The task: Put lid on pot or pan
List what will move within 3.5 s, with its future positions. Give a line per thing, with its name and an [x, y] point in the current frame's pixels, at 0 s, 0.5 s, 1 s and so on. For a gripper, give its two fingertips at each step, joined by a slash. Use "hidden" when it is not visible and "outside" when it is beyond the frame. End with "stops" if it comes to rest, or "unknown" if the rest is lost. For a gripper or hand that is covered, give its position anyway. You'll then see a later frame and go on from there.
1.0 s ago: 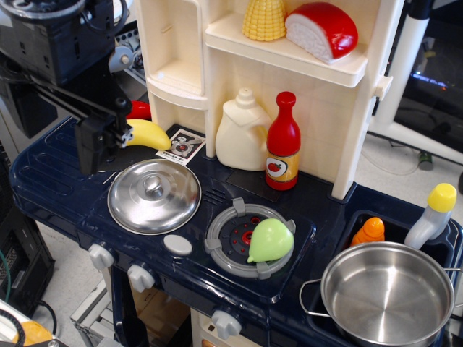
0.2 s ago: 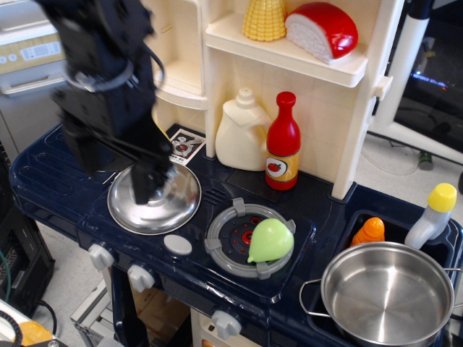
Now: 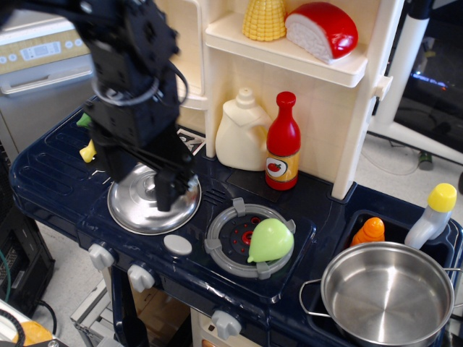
silver metal lid: [154, 196] [154, 196] [154, 196] [154, 196] [154, 196] [160, 202] [187, 233] [275, 262]
black robot gripper: [118, 181]/[164, 210] [143, 187]/[184, 214] [149, 176]/[187, 205] [145, 183]/[176, 205] [142, 189]/[166, 206] [146, 200]/[160, 209] [168, 224]/[194, 237] [258, 254]/[285, 262]

